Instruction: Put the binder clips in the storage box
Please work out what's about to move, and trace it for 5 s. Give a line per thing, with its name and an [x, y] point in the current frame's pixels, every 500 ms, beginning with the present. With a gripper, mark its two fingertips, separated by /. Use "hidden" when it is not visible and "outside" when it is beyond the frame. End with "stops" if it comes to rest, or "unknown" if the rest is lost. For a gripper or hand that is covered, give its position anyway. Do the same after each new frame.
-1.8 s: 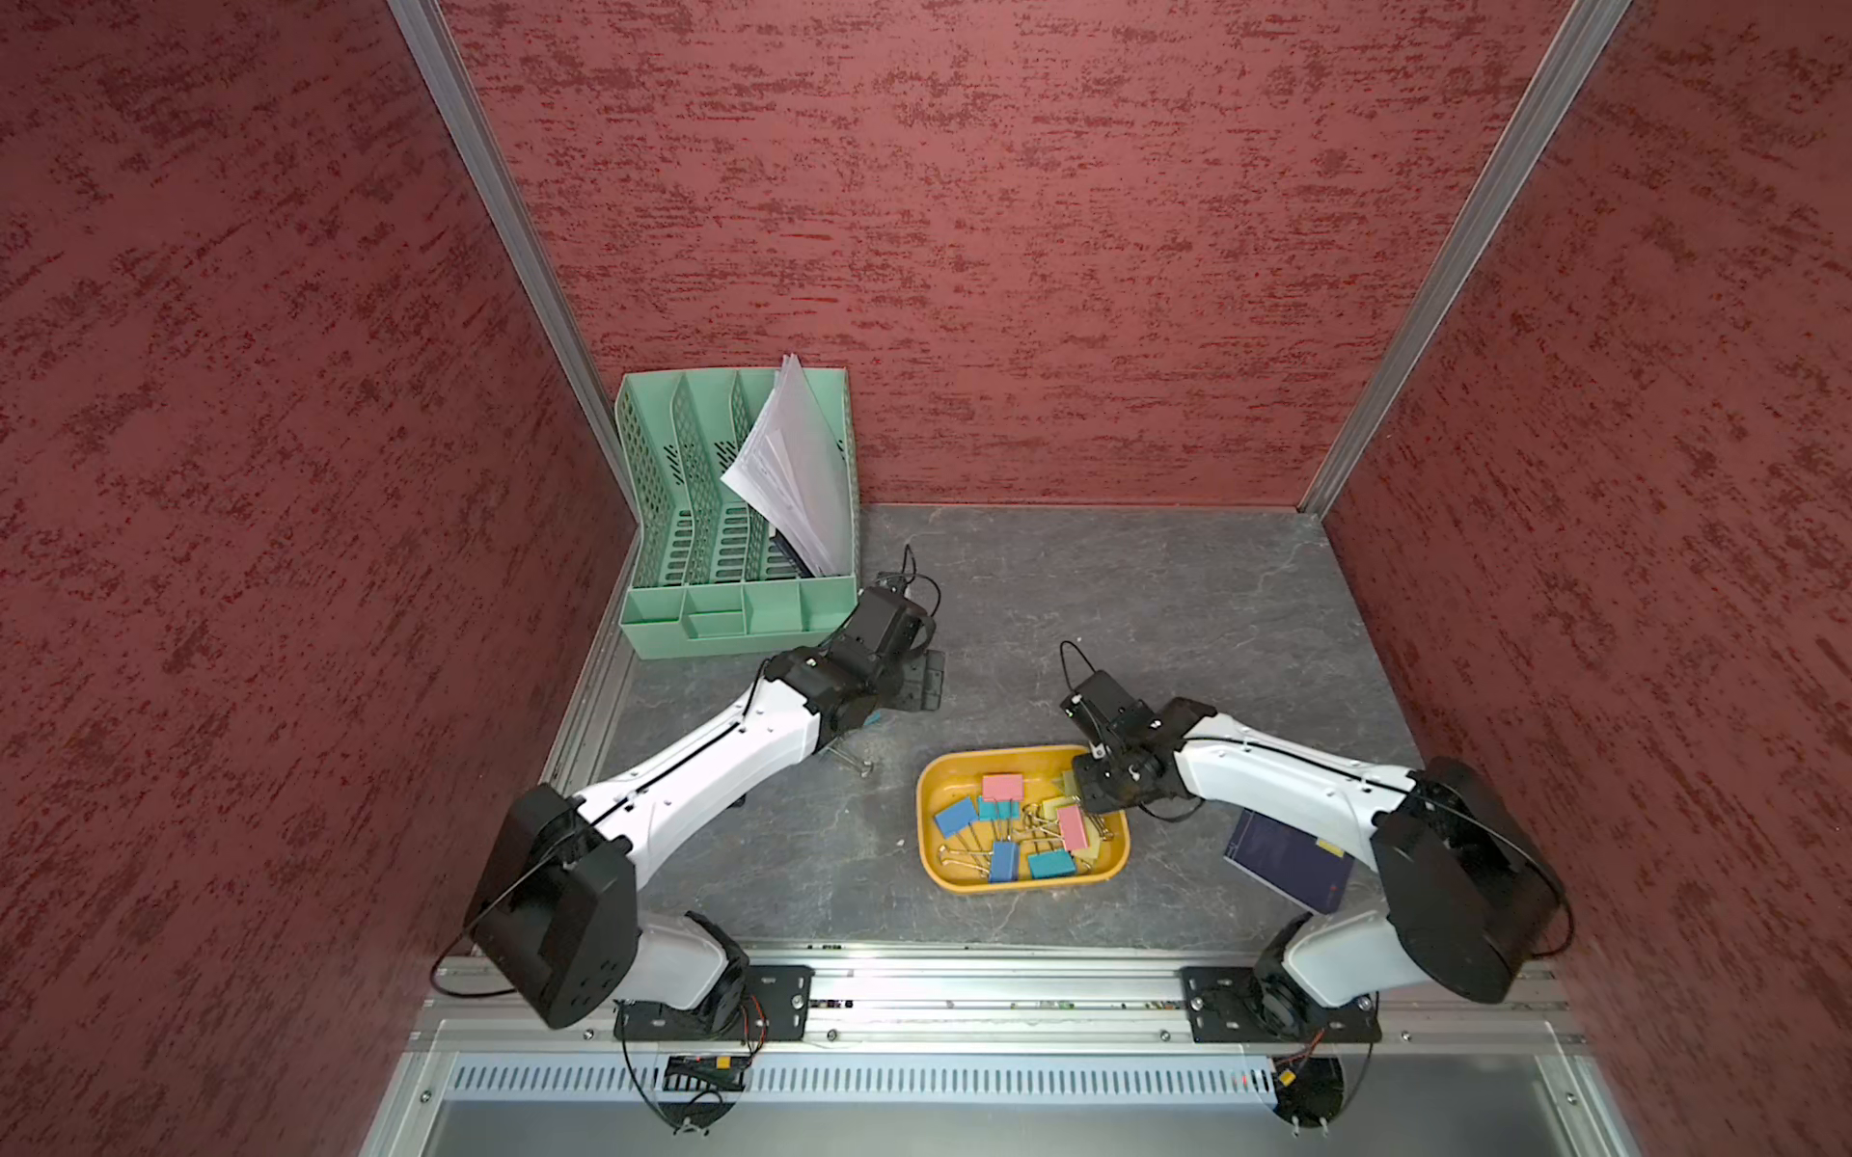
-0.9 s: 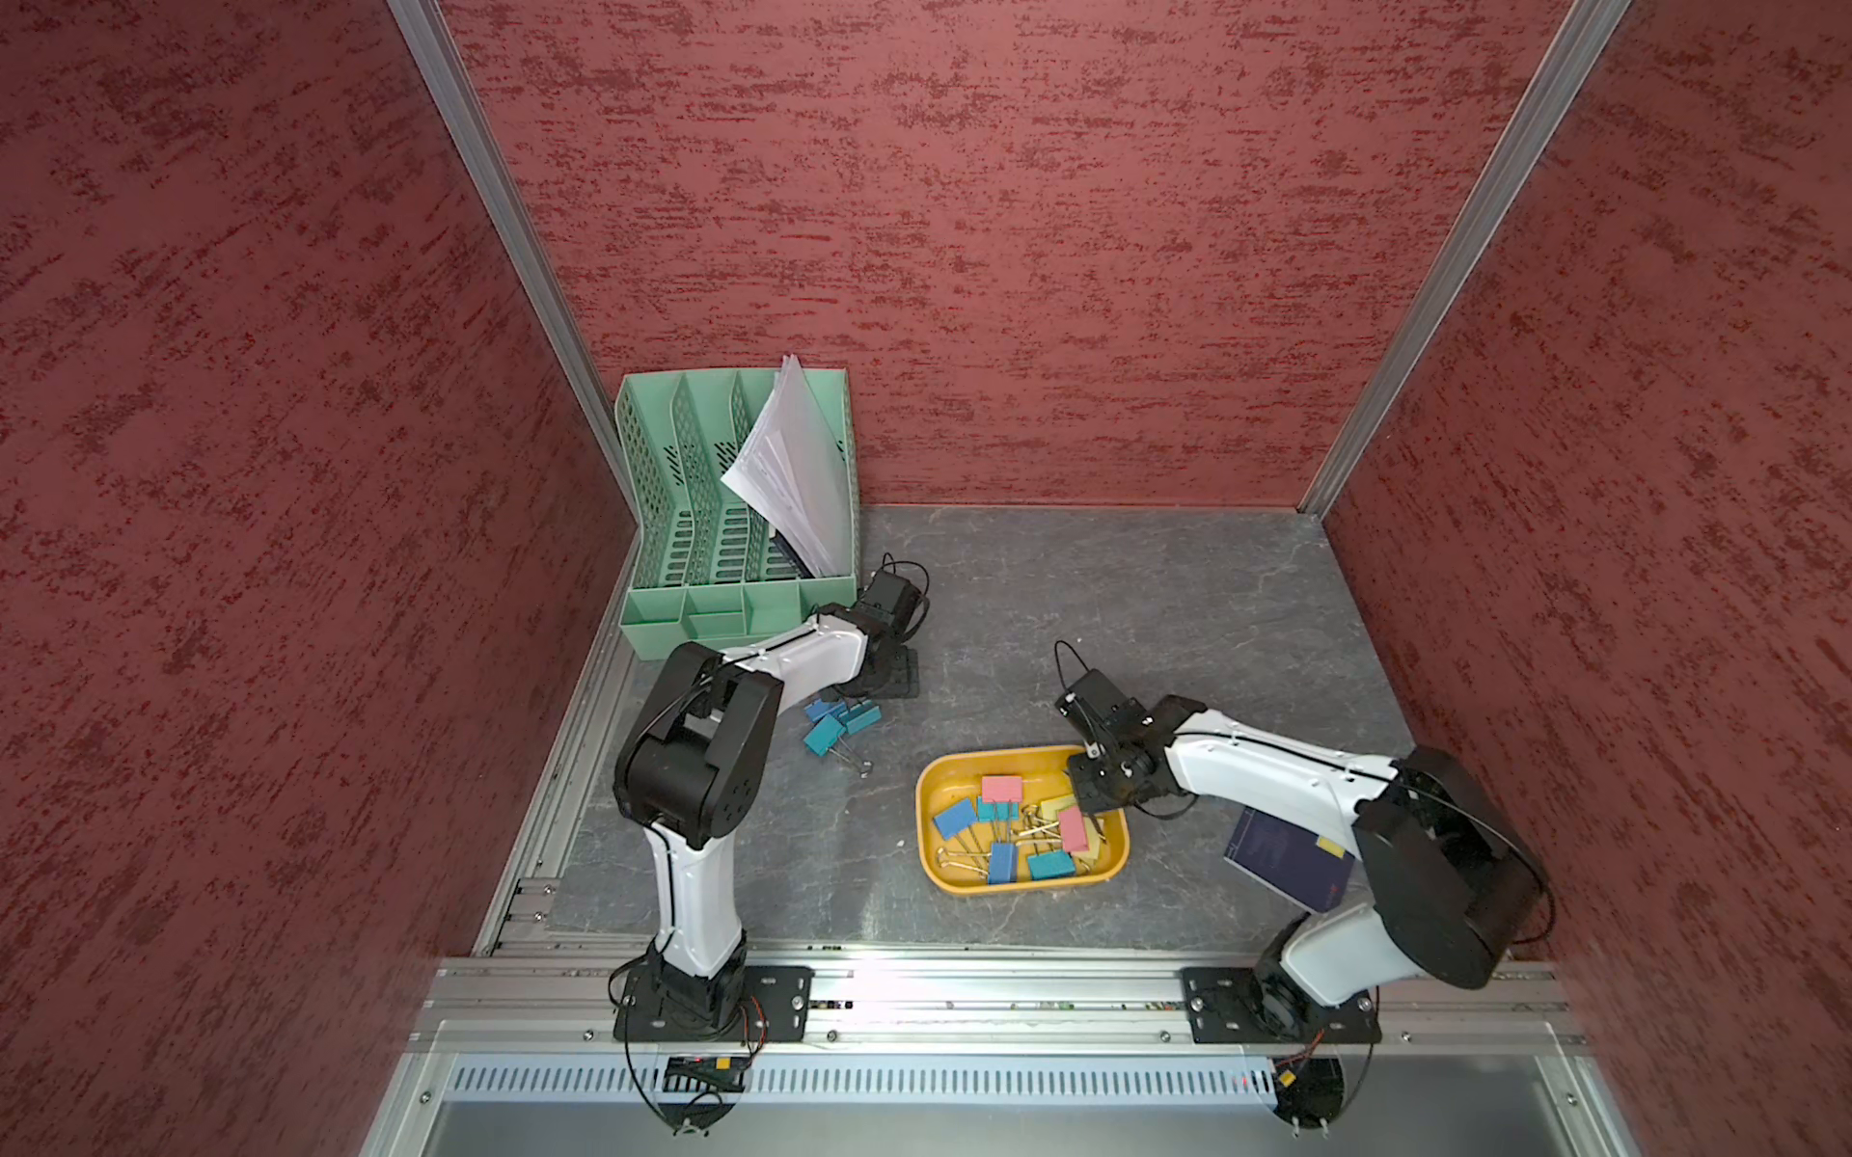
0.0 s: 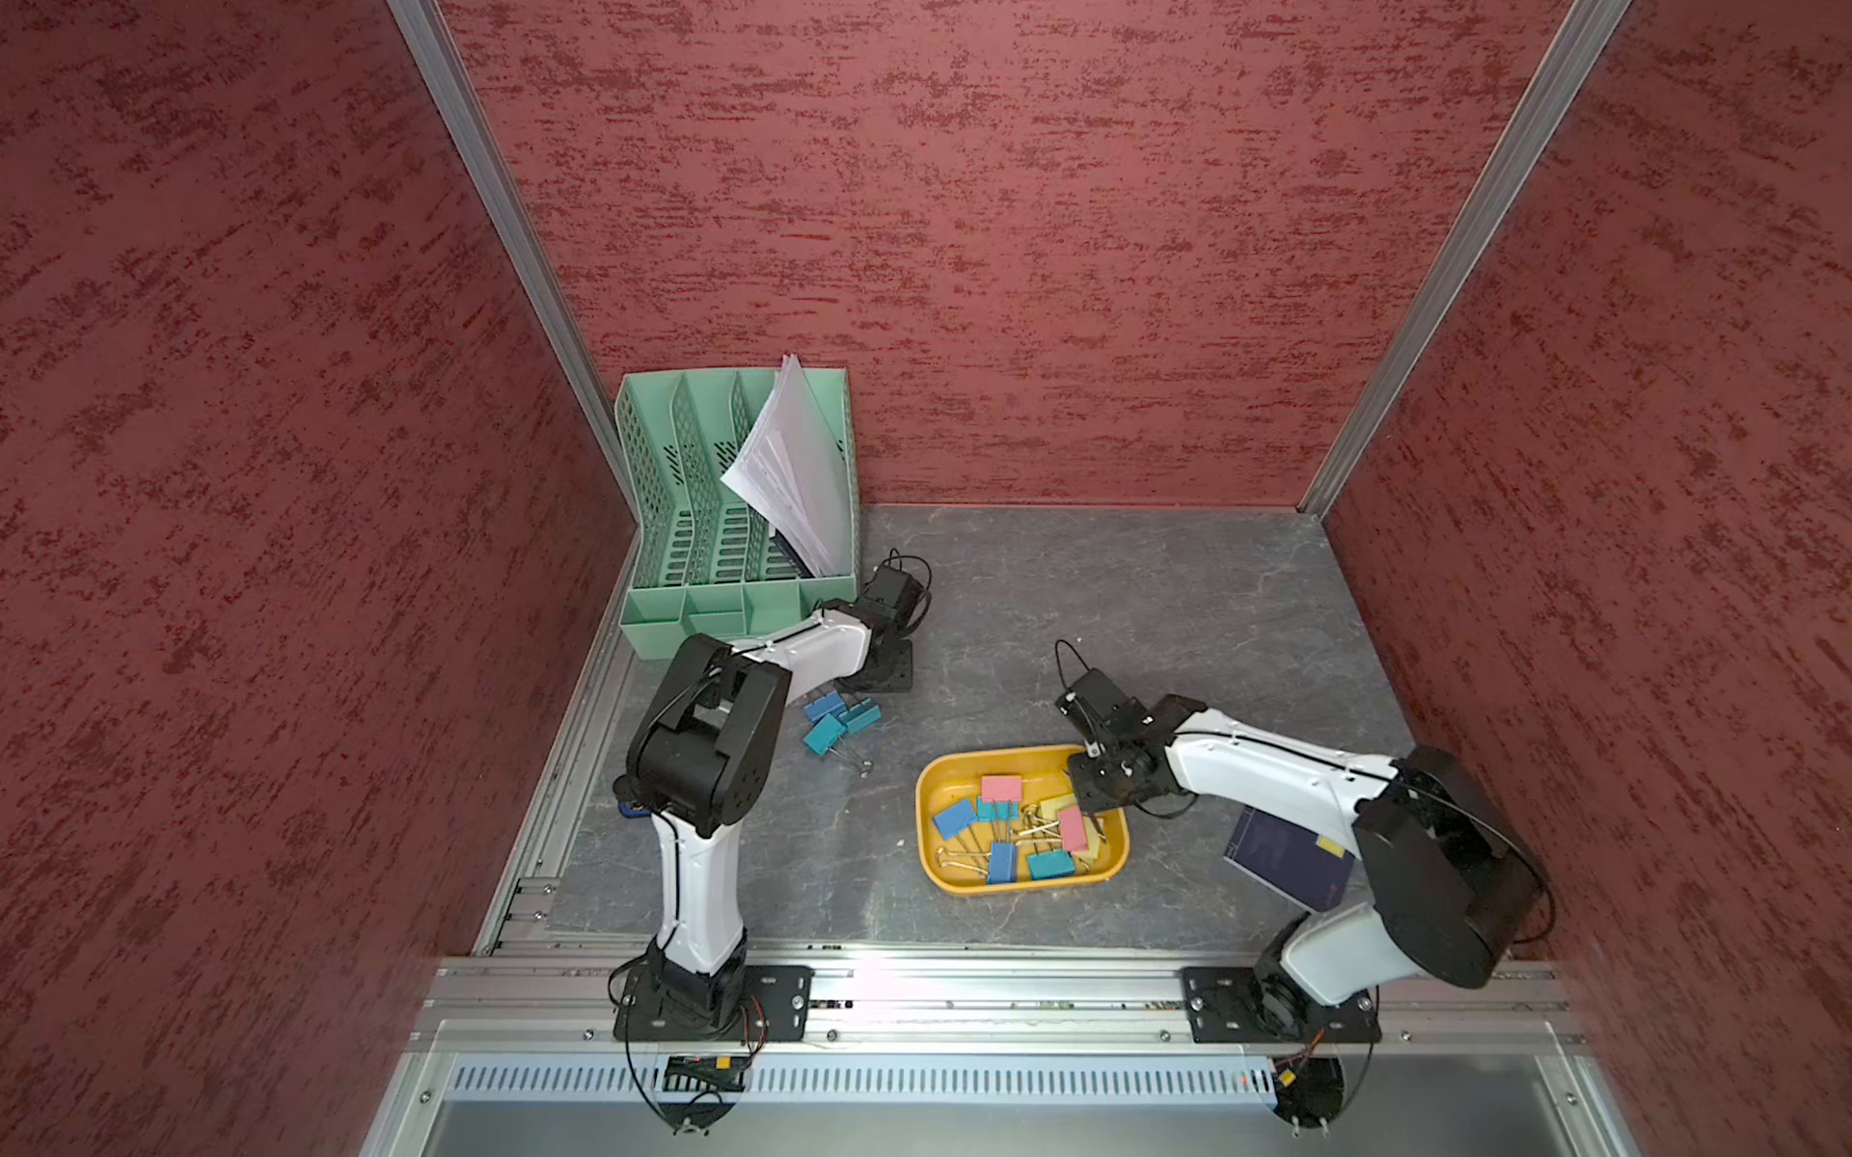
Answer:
robot's left gripper: [862, 677]/[896, 677] [916, 674]/[954, 683] [957, 795]/[998, 809] [934, 825]/[1008, 847] [853, 728]/[909, 720] [877, 748]/[889, 745] [869, 763]/[880, 761] [818, 801]/[840, 794] [816, 759]/[883, 740] [774, 754]/[843, 733] [787, 760]/[848, 741]

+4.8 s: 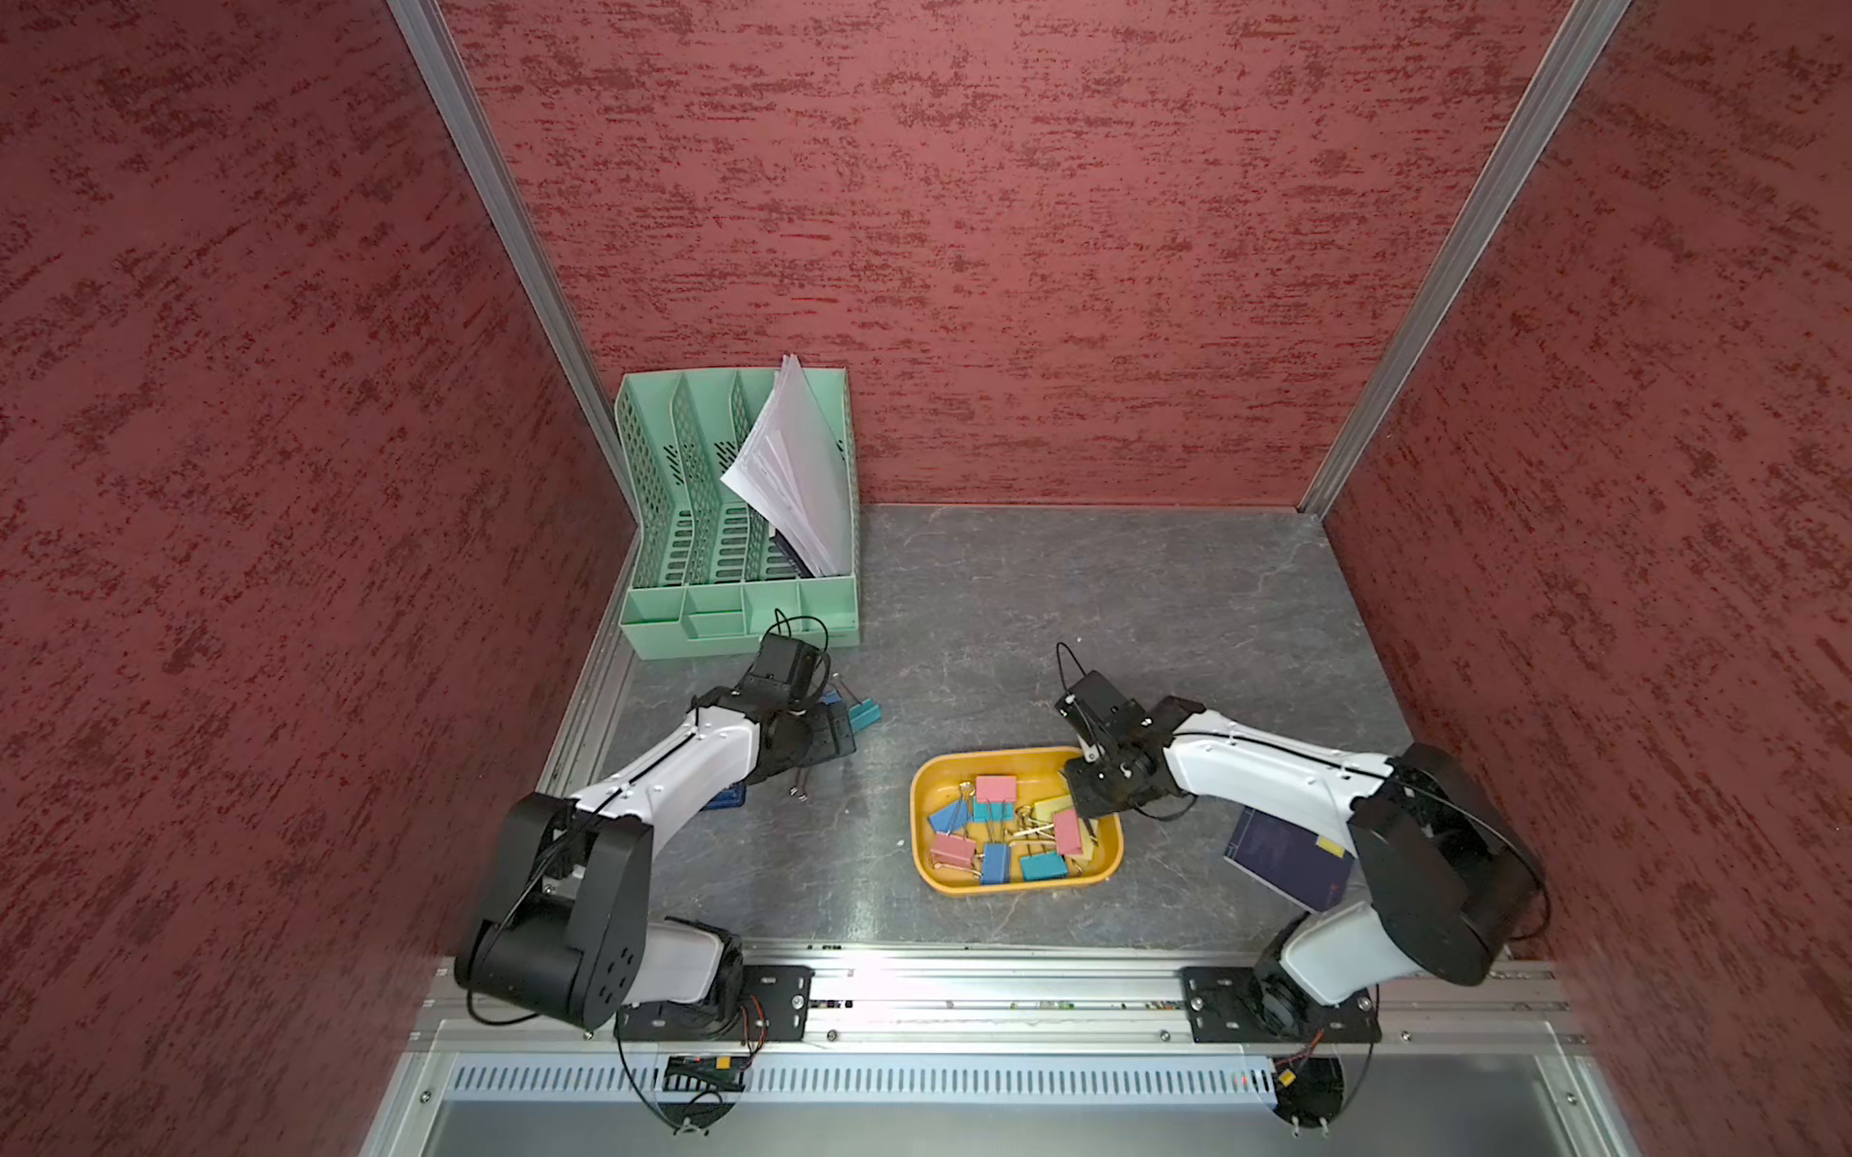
robot's left gripper: [779, 758]/[844, 738] [790, 756]/[846, 739] [801, 747]/[839, 736] [806, 731]/[843, 721] [919, 783]/[961, 789] [934, 795]/[997, 805] [887, 725]/[939, 721] [873, 708]/[886, 706] [878, 696]/[887, 694] [840, 729]/[879, 722] [811, 748]/[868, 735]

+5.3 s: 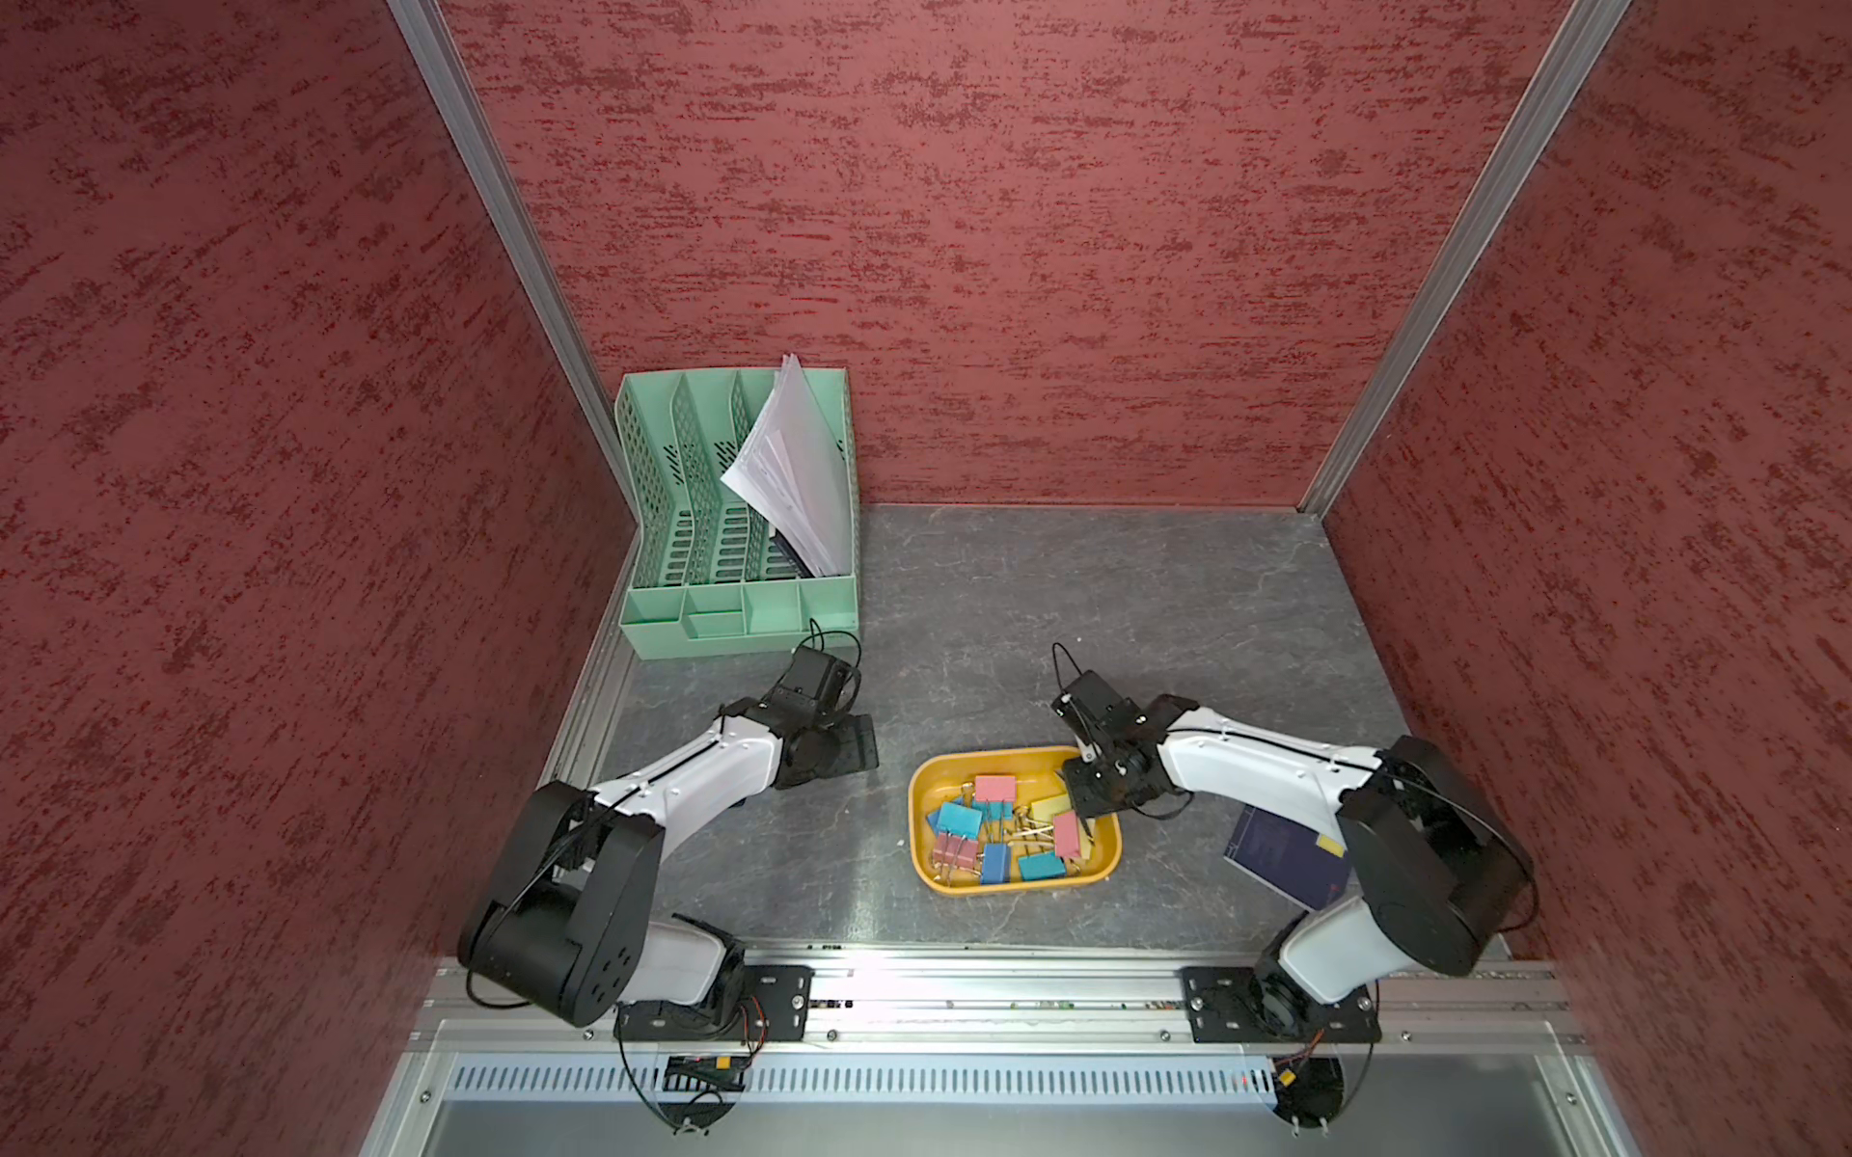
robot's left gripper: [810, 763]/[870, 750] [815, 748]/[866, 738] [829, 747]/[864, 742] [924, 707]/[962, 712] [985, 777]/[1023, 788] [1004, 812]/[1049, 825] [966, 762]/[1043, 774] [875, 703]/[880, 703] [848, 707]/[851, 707] [795, 728]/[847, 713] [751, 725]/[815, 698]

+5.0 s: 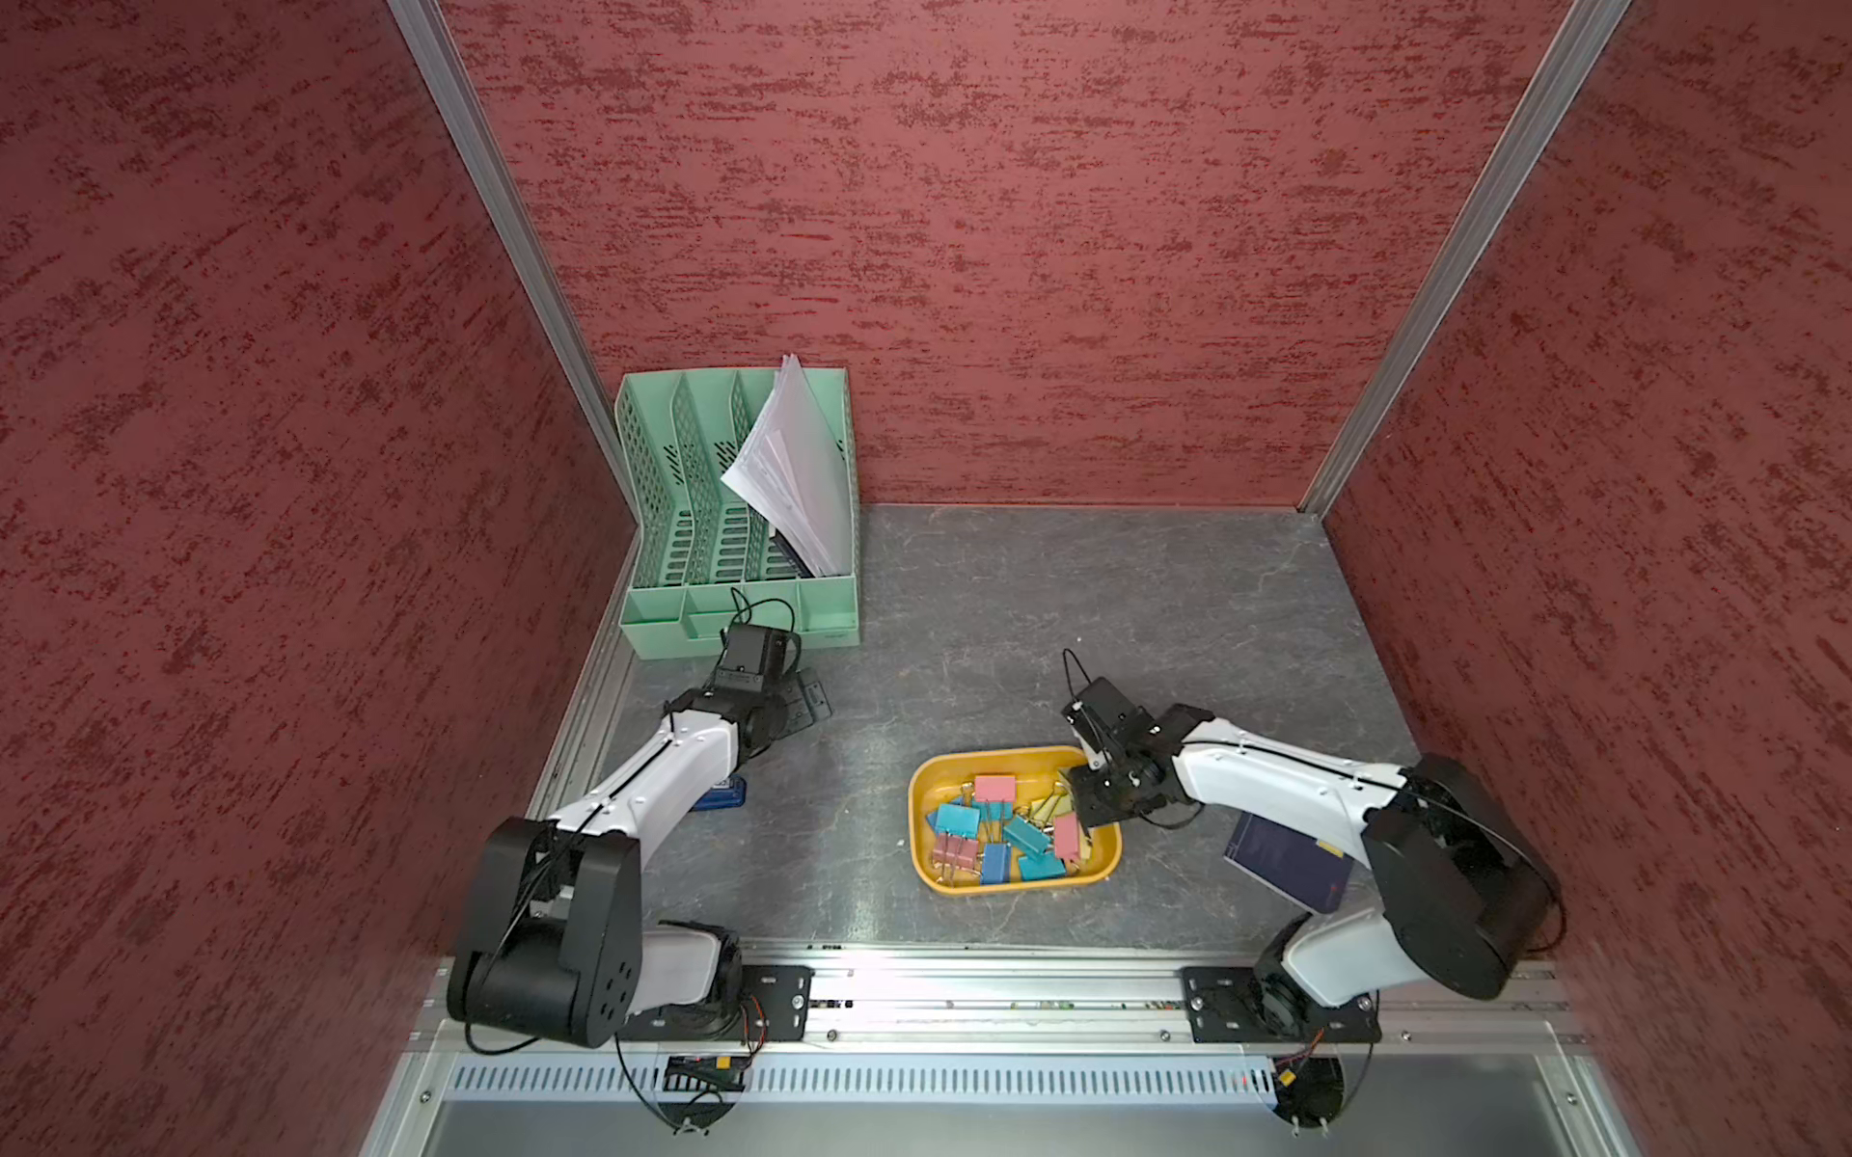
robot's left gripper: [751, 725]/[815, 698] [762, 742]/[826, 718] [762, 736]/[825, 715] [759, 734]/[816, 721] [773, 728]/[811, 722] [812, 711]/[849, 711] [930, 767]/[973, 779] [982, 806]/[1022, 822] [996, 834]/[1039, 851] [970, 846]/[1022, 868] [978, 793]/[1056, 822]

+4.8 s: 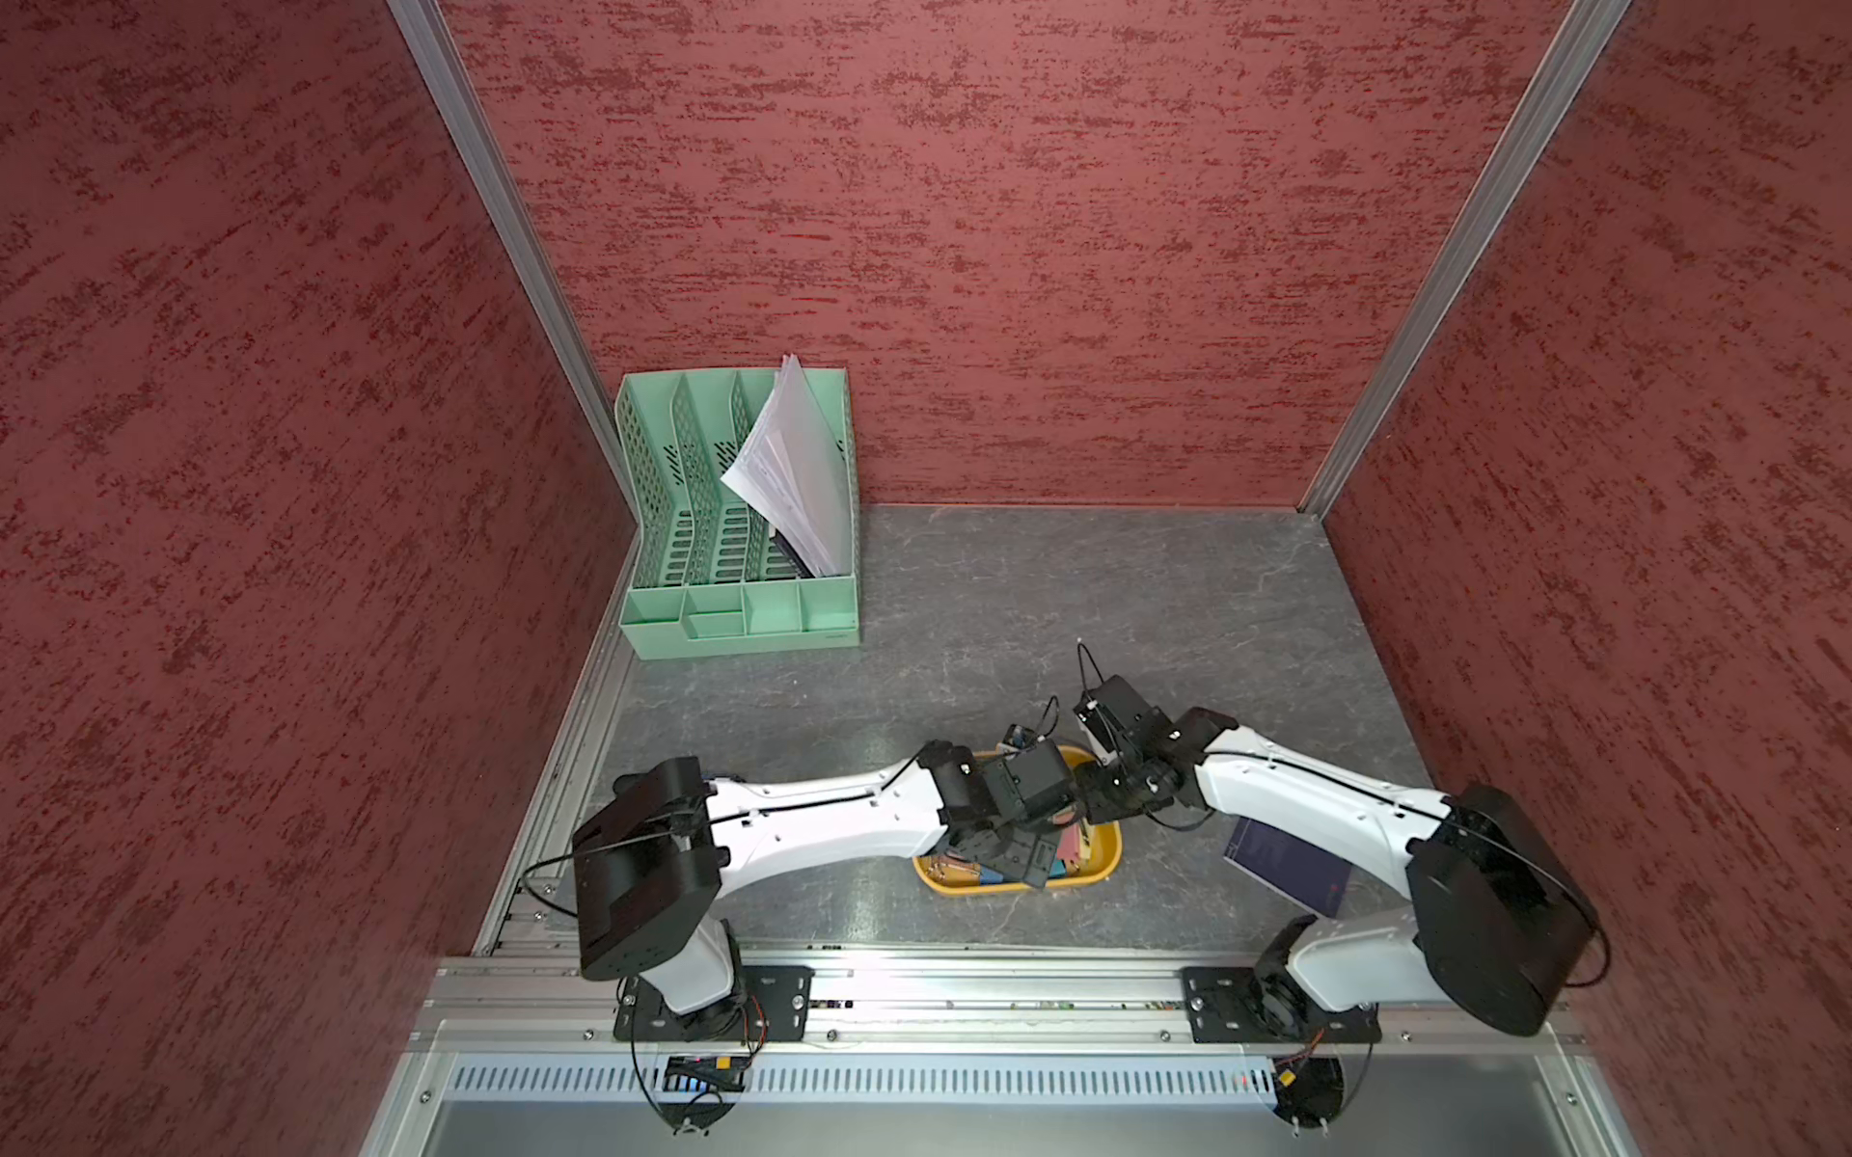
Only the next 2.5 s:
robot's left gripper: [963, 826]/[1037, 856] [942, 715]/[1021, 734] [718, 622]/[795, 599] [635, 668]/[708, 635] [689, 670]/[758, 651] [705, 640]/[774, 628]
robot's right gripper: [1079, 803]/[1111, 797] [1078, 771]/[1146, 760] [1161, 638]/[1235, 648] [1192, 654]/[1267, 662] stops

